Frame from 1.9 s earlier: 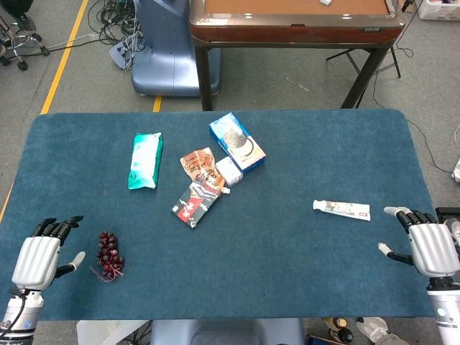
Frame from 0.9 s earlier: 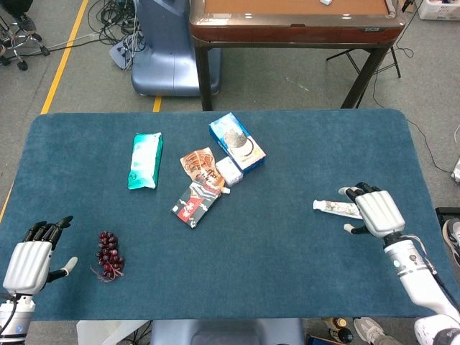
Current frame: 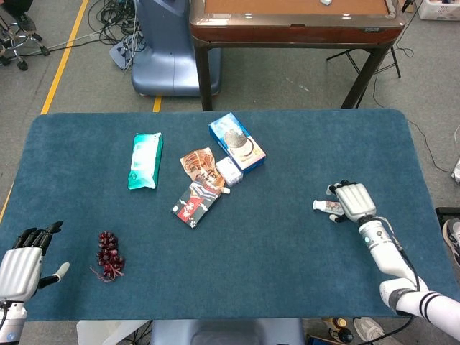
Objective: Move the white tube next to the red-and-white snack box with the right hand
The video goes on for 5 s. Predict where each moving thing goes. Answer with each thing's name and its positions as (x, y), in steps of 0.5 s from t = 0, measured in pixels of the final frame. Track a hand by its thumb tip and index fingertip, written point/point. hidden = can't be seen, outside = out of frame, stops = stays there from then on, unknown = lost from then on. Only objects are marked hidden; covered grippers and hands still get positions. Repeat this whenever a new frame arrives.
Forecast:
white toothpaste tube: (342, 209) (342, 209) (342, 209) (335, 210) (320, 208) (284, 205) (255, 206) (236, 210) (225, 210) (222, 212) (217, 213)
left robot hand: (68, 264)/(63, 222) (67, 264)/(61, 221) (66, 265)/(60, 222) (68, 263)/(63, 221) (78, 257)/(80, 215) (108, 248)/(125, 210) (137, 247)/(165, 212) (152, 251)/(183, 219) (160, 253)/(192, 222) stops
right robot hand: (331, 217)/(328, 193) (332, 216)/(331, 198) (332, 215)/(332, 201) (326, 214)/(325, 200) (311, 211)/(308, 197) (277, 210)/(268, 200) (243, 215)/(233, 206) (221, 220)/(211, 211) (208, 220)/(200, 211) (205, 222)/(196, 212) (203, 223)/(192, 213)

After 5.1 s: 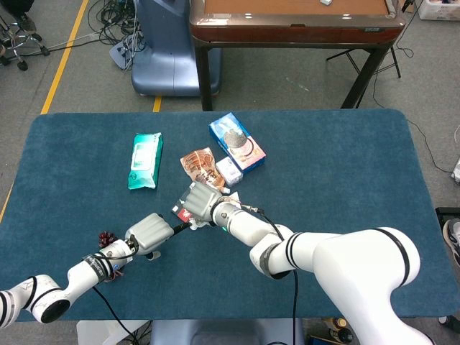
white toothpaste tube: (216, 213) (211, 214) (208, 215) (208, 216) (208, 216) (206, 216) (203, 217) (201, 217) (206, 217) (215, 219) (217, 227)
left robot hand: (160, 254)/(190, 224) (160, 254)/(190, 225) (160, 254)/(190, 225) (162, 254)/(191, 225) (162, 254)/(191, 225) (160, 254)/(189, 228) (161, 254)/(184, 232) (161, 254)/(181, 234) (157, 254)/(183, 228) (147, 250)/(176, 219) (136, 245)/(162, 212)
right robot hand: (203, 224)/(192, 213) (199, 225)/(188, 213) (198, 226)/(187, 214) (197, 226)/(185, 215) (196, 226)/(185, 215) (193, 226)/(183, 215) (189, 228)/(177, 216) (185, 228)/(172, 214) (190, 226)/(176, 209) (202, 226)/(188, 207) (214, 230)/(198, 207)

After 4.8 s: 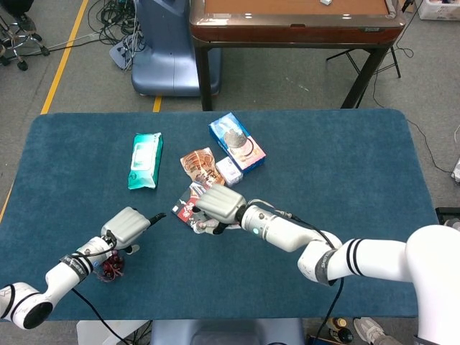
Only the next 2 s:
white toothpaste tube: (218, 223) (215, 233) (213, 241) stops
left robot hand: (138, 247)/(165, 214) (132, 243)/(157, 209) (127, 237)/(150, 201) (106, 223)/(115, 182) (68, 230)/(63, 187)
right robot hand: (208, 230)/(195, 210) (224, 229)/(204, 203) (239, 223)/(212, 190) (290, 207)/(273, 164) (345, 218)/(343, 184)

